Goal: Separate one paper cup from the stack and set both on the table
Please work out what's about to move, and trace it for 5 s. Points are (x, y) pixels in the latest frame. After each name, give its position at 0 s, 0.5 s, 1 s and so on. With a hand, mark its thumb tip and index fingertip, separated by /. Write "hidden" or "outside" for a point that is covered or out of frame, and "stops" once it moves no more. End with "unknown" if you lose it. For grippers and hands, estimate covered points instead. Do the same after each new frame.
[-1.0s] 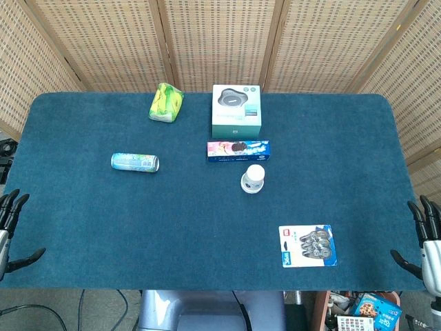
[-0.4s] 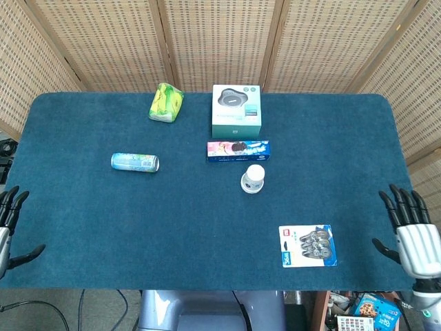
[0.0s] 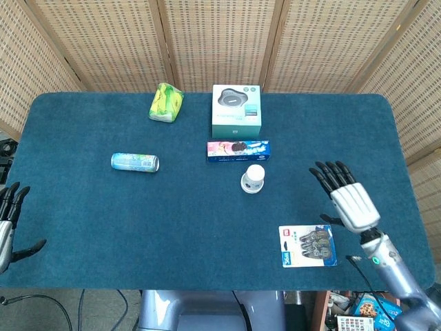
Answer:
white paper cup with blue flower: (253, 179) (253, 179) (253, 179) (254, 179) (250, 181) (235, 189) (217, 192) (214, 182) (218, 183) (223, 183) (225, 184)
white paper cup with blue flower: (253, 180) (253, 180) (253, 180) (253, 180) (248, 183) (233, 190) (214, 193) (211, 183) (215, 183) (220, 184) (222, 185)
left robot hand: (46, 240)/(30, 187) (41, 234)/(24, 181) (41, 232)/(24, 180) (41, 232)/(25, 179) (49, 229)/(35, 177) (87, 213)/(86, 164) (147, 198)/(158, 157) (180, 197)/(190, 172) (198, 191)/(203, 173) (202, 185)/(206, 171) (204, 185)/(210, 171)
right robot hand: (320, 215)/(309, 169) (274, 194)/(261, 153) (254, 191)/(246, 156) (250, 186)/(248, 161) (244, 188)/(245, 164) (234, 195)/(235, 174) (218, 194)/(220, 176) (216, 183)/(220, 165) (220, 183)/(224, 165) (224, 183)/(229, 166) (226, 185)/(230, 167)

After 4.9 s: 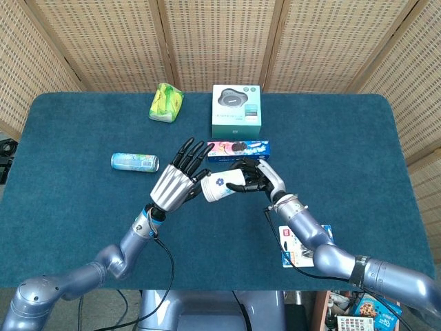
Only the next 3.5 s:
white paper cup with blue flower: (225, 184) (226, 184) (229, 183) (245, 174) (263, 170) (283, 178) (293, 182) (294, 182)
white paper cup with blue flower: (222, 185) (224, 184) (225, 184) (210, 180) (186, 175) (156, 185) (142, 193) (145, 192)
left robot hand: (204, 185)/(209, 171) (206, 185)/(211, 172) (208, 185)/(214, 173) (193, 184)/(197, 170) (171, 179)/(175, 164) (145, 182)/(150, 166) (136, 186)/(143, 166) (131, 183)/(139, 149)
right robot hand: (226, 185)/(230, 167) (228, 184)/(232, 167) (231, 183)/(234, 167) (245, 173)/(250, 158) (261, 171)/(266, 155) (278, 183)/(280, 163) (292, 195)/(283, 162) (306, 201)/(292, 158)

